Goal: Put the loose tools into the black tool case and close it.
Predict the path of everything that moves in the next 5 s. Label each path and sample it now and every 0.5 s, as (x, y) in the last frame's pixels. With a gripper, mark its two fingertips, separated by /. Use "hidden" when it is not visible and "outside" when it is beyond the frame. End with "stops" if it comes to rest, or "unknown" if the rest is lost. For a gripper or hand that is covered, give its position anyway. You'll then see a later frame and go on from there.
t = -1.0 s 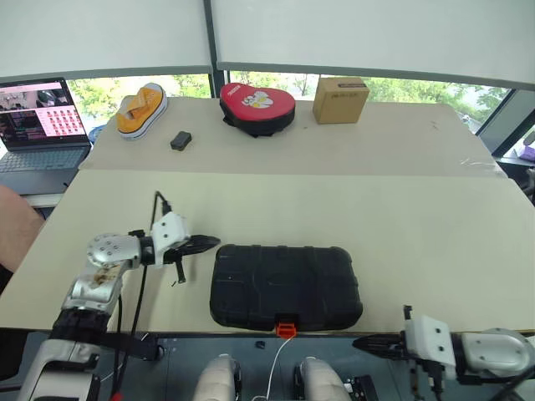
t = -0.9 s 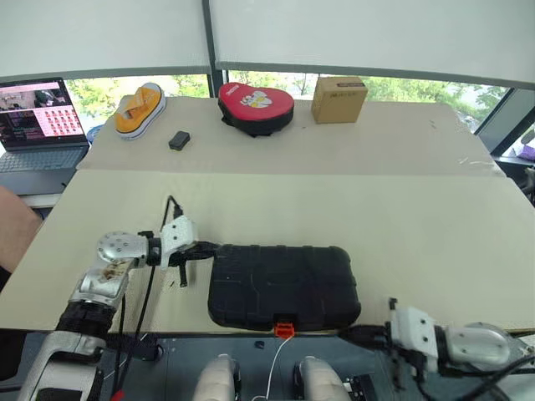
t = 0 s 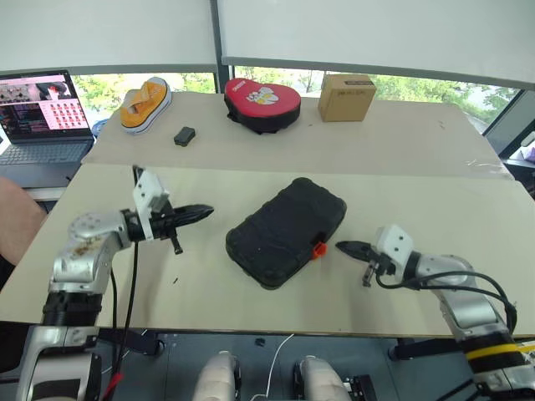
black tool case with orange latch: (286, 233) (283, 233) (279, 234) (276, 233) (278, 233) (277, 235) (273, 236) stops
left gripper: (213, 208)/(213, 211) (293, 223)/(293, 226) (293, 226)/(293, 229) (290, 225)/(290, 228) (291, 226)/(291, 228) (291, 226)/(291, 229) (289, 226)/(289, 229) (287, 227)/(287, 229) (286, 227)/(286, 230) (285, 228)/(285, 231) (221, 232)/(230, 250)
right gripper: (336, 244)/(336, 246) (320, 264)/(320, 267) (310, 257)/(310, 260) (309, 254)/(309, 257) (311, 258)/(311, 260) (310, 258)/(310, 261) (306, 255)/(306, 257) (304, 254)/(304, 257) (302, 255)/(302, 257) (303, 249)/(303, 251) (340, 255)/(336, 265)

